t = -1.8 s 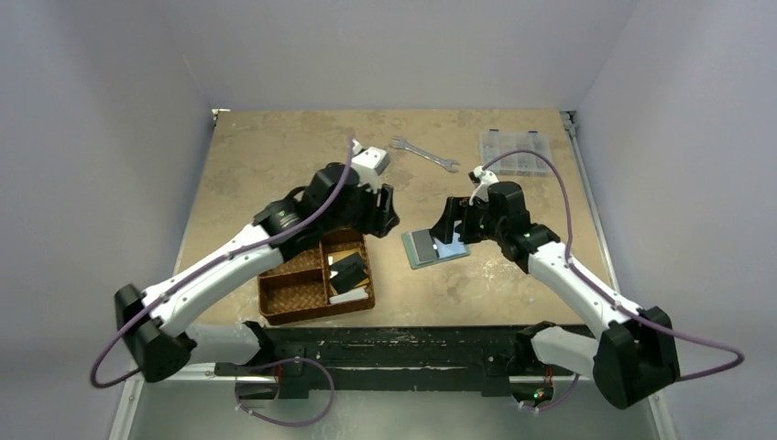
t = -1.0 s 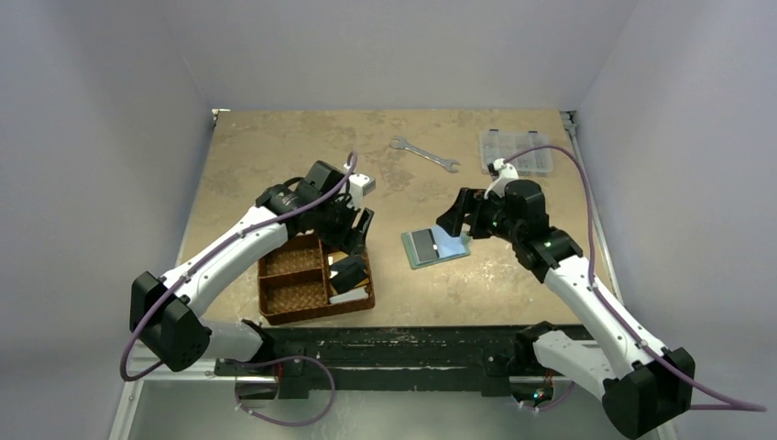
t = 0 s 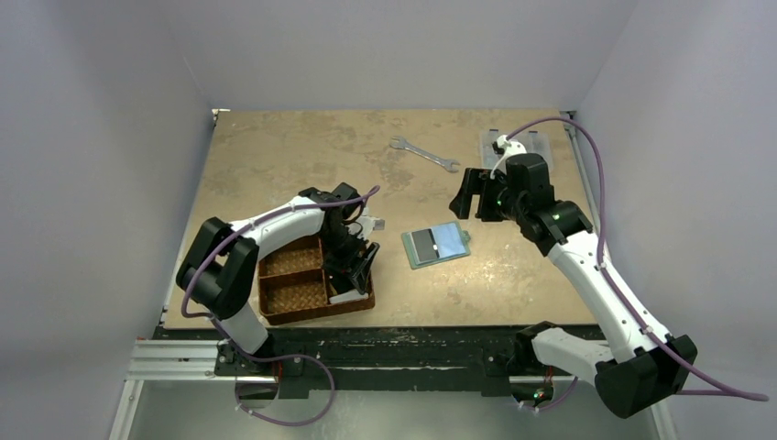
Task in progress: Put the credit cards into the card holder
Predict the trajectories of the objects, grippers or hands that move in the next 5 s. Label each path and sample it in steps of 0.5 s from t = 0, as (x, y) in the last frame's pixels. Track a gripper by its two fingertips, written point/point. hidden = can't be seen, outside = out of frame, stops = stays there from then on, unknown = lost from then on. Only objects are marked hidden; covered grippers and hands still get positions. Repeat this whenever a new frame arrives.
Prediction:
gold credit card: hidden hidden hidden hidden (347, 266) (343, 241) (354, 226) (383, 225) (405, 236) (422, 244) (424, 246)
robot's left gripper: (347, 287)/(364, 293) (352, 289)/(367, 294) (356, 292)/(363, 295) (359, 290)/(361, 291) (357, 273)/(357, 273) (348, 227)/(348, 227) (353, 213)/(353, 213) (378, 210)/(378, 210) (414, 237)/(414, 237) (422, 230)/(422, 230) (420, 234)/(420, 234)
robot's right gripper: (452, 204)/(481, 205) (451, 206)/(480, 206) (451, 206)/(480, 207) (451, 206)/(480, 207) (450, 208)/(479, 208) (443, 214)/(471, 214) (434, 238)/(461, 239) (438, 238)/(461, 241) (448, 251)/(457, 254) (446, 241)/(453, 244) (446, 260)/(446, 261)

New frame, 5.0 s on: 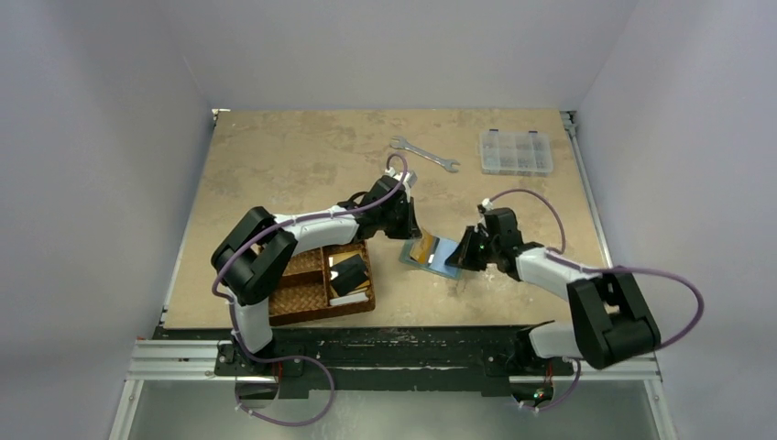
gold credit card: (424, 247) (422, 247) (416, 240) (414, 225) (413, 219) (412, 218) (413, 221) (414, 224) (411, 229) (406, 237) (406, 236)
green card holder: (433, 254) (433, 254) (431, 254) (430, 254) (429, 254) (424, 251) (421, 249) (418, 246) (421, 246) (426, 248) (428, 249)
robot's left gripper: (420, 235)/(420, 235) (417, 235)/(417, 235) (415, 229)/(415, 229) (415, 207)/(415, 207) (412, 208)/(412, 208) (409, 204)/(409, 204) (410, 210)/(410, 210) (410, 211)/(410, 211) (410, 211)/(410, 211) (402, 225)/(402, 225) (401, 224)/(401, 224)
robot's right gripper: (448, 261)/(448, 262) (445, 252)/(455, 254) (434, 255)/(444, 257) (426, 252)/(438, 256) (421, 249)/(432, 254) (406, 242)/(417, 245) (415, 245)/(429, 249) (406, 237)/(418, 241) (412, 243)/(425, 246) (431, 251)/(447, 253) (438, 249)/(458, 257)

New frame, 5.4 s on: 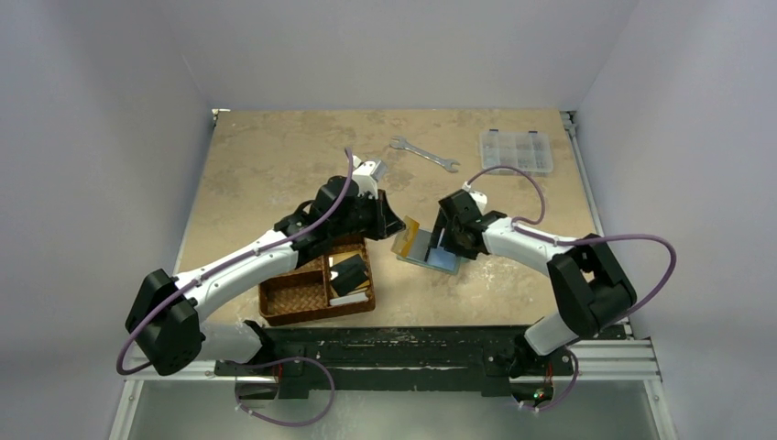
gold credit card: (406, 236) (414, 244) (420, 249) stops
robot's left gripper: (403, 224)/(403, 224) (410, 231)/(410, 231) (422, 240)/(422, 240) (421, 240)/(421, 240) (424, 240)/(424, 240) (424, 240)/(424, 240) (428, 239)/(428, 239) (428, 238)/(428, 238) (428, 237)/(428, 237) (427, 241)/(428, 241) (428, 244)/(428, 244)
robot's right gripper: (435, 244)/(459, 252) (449, 250)/(458, 252) (443, 248)/(458, 252) (443, 248)/(458, 253) (442, 247)/(461, 255) (454, 247)/(467, 253) stops

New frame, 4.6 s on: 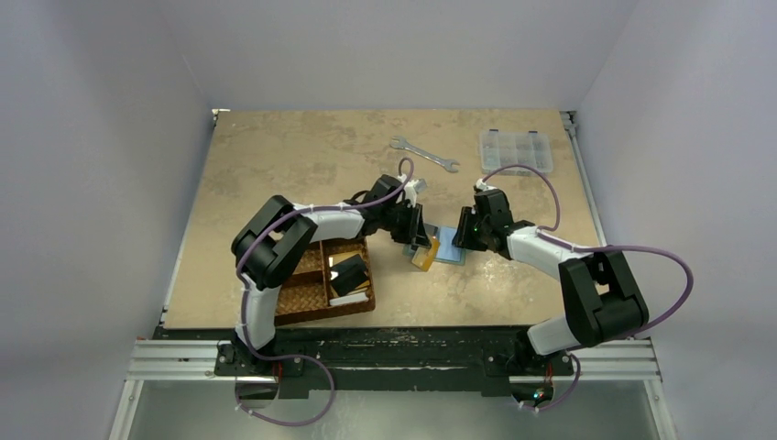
robot's left gripper: (428, 245)/(430, 245) (427, 243)/(427, 243) (429, 241)/(429, 241) (433, 241)/(433, 241) (429, 231)/(429, 231) (432, 232)/(432, 232) (433, 232)/(433, 232) (428, 232)/(444, 231) (422, 230)/(441, 231) (430, 238)/(450, 239) (427, 236)/(447, 238)

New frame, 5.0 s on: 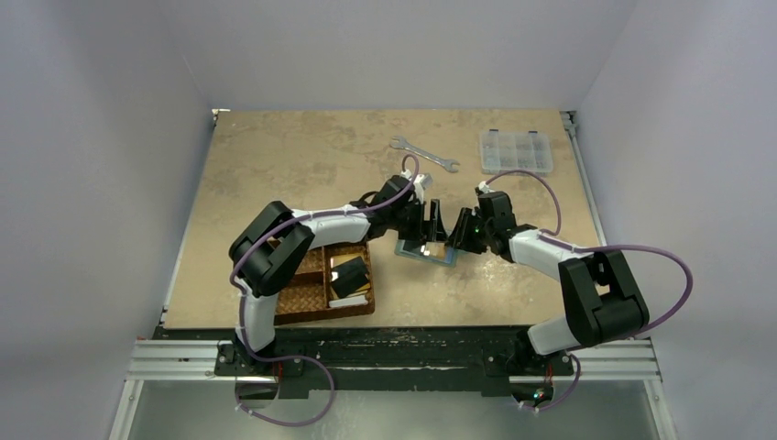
robot's left gripper: (427, 238)/(447, 239) (432, 241)/(452, 242) (426, 237)/(446, 242) (398, 234)/(423, 240) (414, 236)/(434, 239) (429, 224)/(442, 220) (437, 229)/(453, 228) (400, 219)/(425, 225) (411, 236)/(432, 238) (427, 229)/(449, 232) (393, 220)/(420, 228)
robot's right gripper: (446, 243)/(455, 246) (446, 244)/(455, 246) (447, 247)/(463, 251) (451, 248)/(469, 253) (447, 251)/(465, 255) (432, 249)/(449, 252) (449, 245)/(470, 251) (444, 252)/(454, 254) stops

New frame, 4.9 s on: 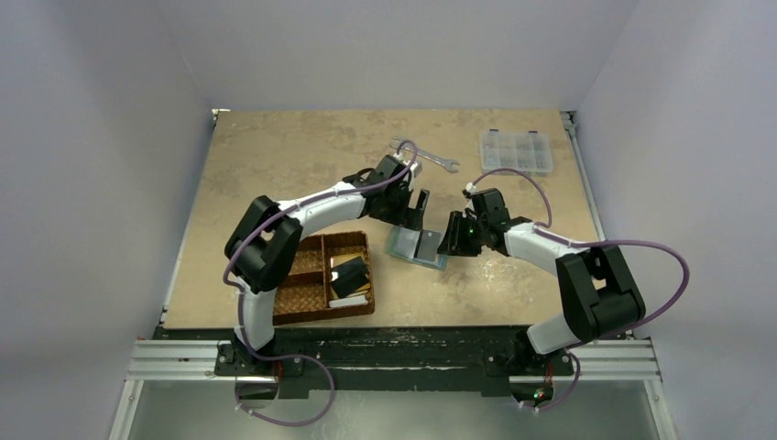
green card holder: (418, 246) (420, 246) (439, 249) stops
robot's left gripper: (393, 219)/(421, 227) (406, 242)/(427, 244) (439, 243)/(456, 244) (443, 246)/(457, 247) (432, 247)/(448, 247) (433, 243)/(449, 243) (435, 242)/(450, 242) (435, 242)/(450, 243) (435, 244)/(450, 244) (439, 244)/(449, 244) (440, 247)/(440, 247)
robot's right gripper: (439, 250)/(449, 252) (439, 251)/(449, 252) (451, 242)/(471, 246) (451, 244)/(476, 249) (448, 246)/(467, 251) (460, 248)/(474, 252) (466, 248)/(474, 251) (468, 248)/(474, 250) (470, 248)/(472, 249) (469, 247)/(469, 247) (453, 243)/(453, 243)

